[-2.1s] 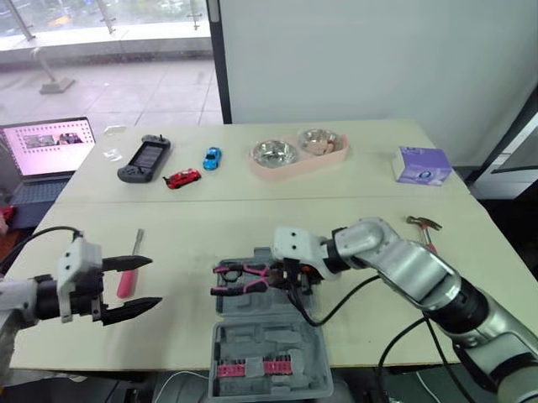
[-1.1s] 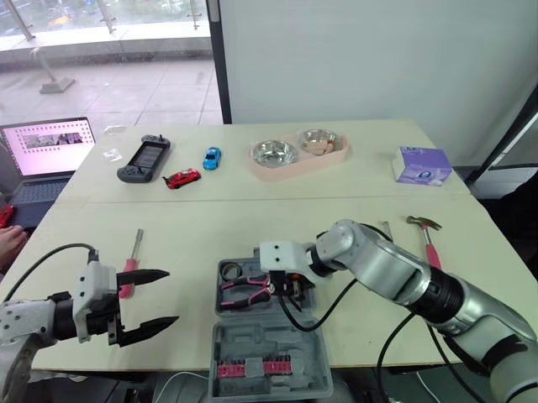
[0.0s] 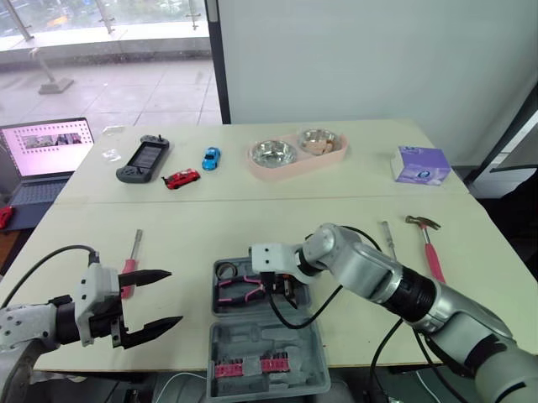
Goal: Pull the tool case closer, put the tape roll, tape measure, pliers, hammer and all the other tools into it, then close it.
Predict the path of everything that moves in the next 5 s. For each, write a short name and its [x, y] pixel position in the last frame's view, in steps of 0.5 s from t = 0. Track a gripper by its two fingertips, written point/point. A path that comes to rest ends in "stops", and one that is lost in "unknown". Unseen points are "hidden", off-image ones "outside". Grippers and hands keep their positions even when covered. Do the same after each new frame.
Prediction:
pink and black pliers: [254, 290] [254, 290] [253, 291] [253, 291] [254, 295] [254, 296] stops
right gripper: [268, 285]/[267, 295] [268, 285]/[267, 296] [266, 275]/[268, 298] [254, 282]/[253, 292] [251, 288]/[251, 295] [254, 286]/[253, 294] [256, 287]/[256, 295] [263, 292]/[262, 299] [261, 295]/[260, 302] [259, 297]/[258, 304] [256, 298]/[256, 306]

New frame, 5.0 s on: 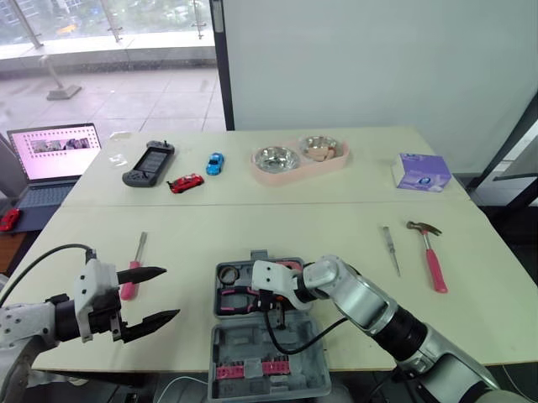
grey tool case: [266, 330] [266, 329] [267, 329] [270, 321] [269, 299] [268, 287] stops
pink and black pliers: [256, 300] [255, 299] [257, 298] [262, 290] [262, 273] [261, 262] [261, 262] [263, 262] [260, 262] stops
black tape roll: [229, 275] [227, 274] [229, 273] [236, 265] [240, 249] [240, 240] [240, 241] [241, 241] [237, 240] stops
pink tape measure: [289, 273] [288, 272] [290, 272] [296, 267] [297, 254] [294, 244] [295, 244] [297, 244] [293, 243] stops
left gripper: [167, 270]/[181, 310] [189, 298]/[195, 315] [208, 313]/[210, 317] [221, 304]/[222, 307] [226, 285]/[228, 287] [227, 274]/[229, 277] [228, 275]/[230, 278] [230, 275]/[231, 277] [209, 280]/[211, 283] [131, 287]/[147, 293] [53, 294]/[84, 304]
right gripper: [256, 298]/[256, 306] [305, 299]/[303, 304] [326, 304]/[325, 308] [315, 305]/[314, 309] [313, 288]/[312, 292] [309, 276]/[308, 279] [309, 276]/[308, 280] [312, 276]/[311, 280] [335, 268]/[335, 272] [384, 267]/[374, 277] [432, 266]/[413, 282]

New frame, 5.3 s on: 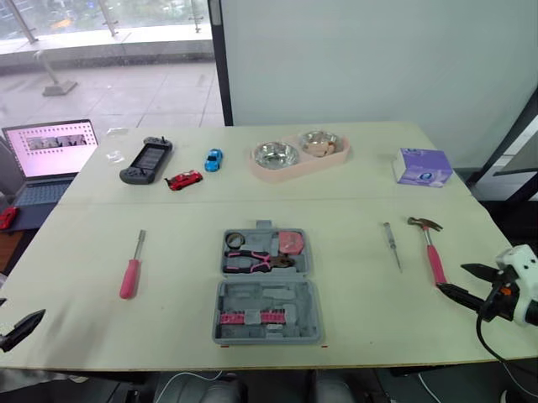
thin clear tester screwdriver: [393, 246] [393, 246] [392, 246] [391, 246] [370, 248] [283, 261] [250, 286] stops
left gripper: [7, 299]/[45, 310] [138, 276]/[161, 307] [193, 268]/[210, 307] [197, 271]/[215, 310] [190, 274]/[208, 311] [166, 273]/[183, 307] [169, 272]/[181, 311] [173, 274]/[185, 314] [177, 276]/[188, 316] stops
right gripper: [461, 265]/[436, 285] [419, 260]/[394, 263] [401, 254]/[377, 252] [398, 249]/[377, 247] [373, 253]/[368, 256] [290, 260]/[289, 266] [254, 284]/[253, 290] [252, 284]/[251, 290] [250, 285]/[249, 290] stops

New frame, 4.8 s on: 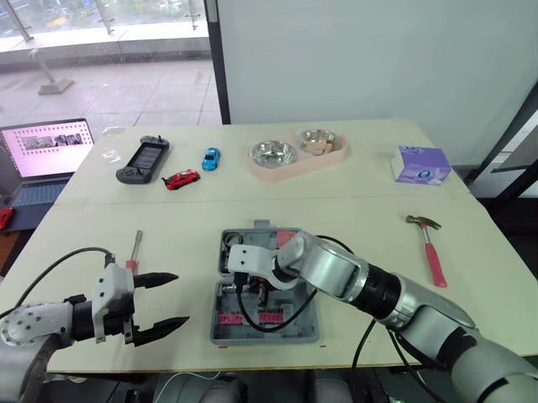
left gripper: [179, 277]/[190, 317] [180, 279]/[191, 318] [179, 278]/[190, 318] [179, 279]/[190, 318] [157, 281]/[171, 317] [103, 282]/[124, 311] [23, 308]/[53, 327] [42, 310]/[70, 330] [135, 283]/[160, 312] [214, 263]/[235, 301] [217, 264]/[239, 302]
right gripper: [250, 285]/[249, 291] [245, 279]/[242, 296] [251, 282]/[249, 292] [254, 284]/[253, 290] [280, 277]/[278, 284] [348, 260]/[343, 269] [437, 268]/[422, 287] [463, 280]/[434, 292] [448, 261]/[419, 263] [434, 225]/[408, 227] [429, 227]/[413, 229]

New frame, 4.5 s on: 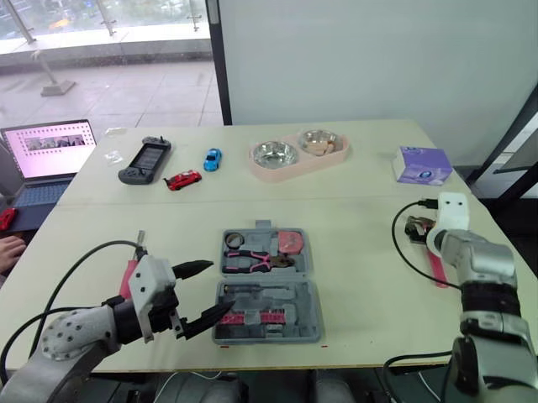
pink-handled hammer: [431, 250] [428, 246] [420, 248] [395, 268] [370, 289] [356, 301] [354, 301] [350, 299] [352, 275] [358, 267] [350, 274]
left gripper: [214, 263]/[235, 301] [217, 264]/[239, 302] [218, 265]/[240, 304] [209, 267]/[230, 306] [200, 269]/[220, 307] [187, 275]/[205, 314] [181, 275]/[199, 312] [184, 272]/[203, 309] [187, 268]/[206, 306] [190, 268]/[209, 305] [192, 265]/[211, 302]
right gripper: [434, 225]/[408, 227] [429, 227]/[413, 229] [422, 231]/[413, 232] [409, 239]/[394, 240] [397, 246]/[375, 248] [362, 233]/[347, 258] [341, 240]/[330, 264] [343, 264]/[337, 275] [359, 260]/[356, 269] [369, 270]/[364, 277] [357, 284]/[349, 287]

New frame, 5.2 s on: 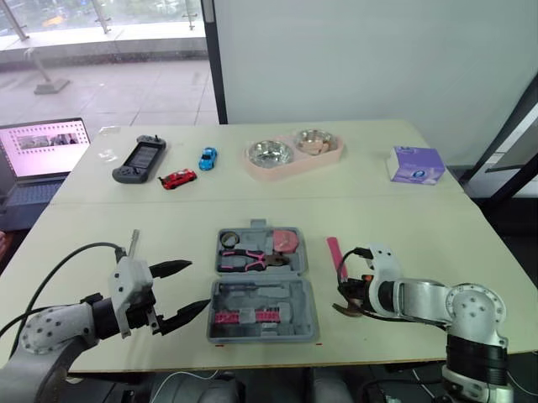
pink-handled hammer: [343, 278] [344, 278] [346, 277] [348, 275] [347, 275] [346, 275] [348, 273] [298, 255] [273, 289] [266, 296] [259, 298]
left gripper: [192, 262]/[211, 299] [175, 262]/[194, 298] [168, 277]/[180, 316] [168, 281]/[176, 324] [167, 285]/[174, 328] [166, 290]/[172, 332] [165, 289]/[171, 332] [161, 285]/[169, 326] [161, 293]/[168, 334] [163, 301]/[171, 345] [165, 301]/[173, 346]
right gripper: [348, 286]/[340, 289] [356, 279]/[331, 282] [355, 285]/[333, 289] [355, 287]/[336, 291] [356, 285]/[337, 287] [357, 283]/[337, 284] [357, 283]/[348, 284] [304, 257]/[300, 262] [285, 285]/[284, 293] [279, 292]/[278, 299] [270, 294]/[269, 302]

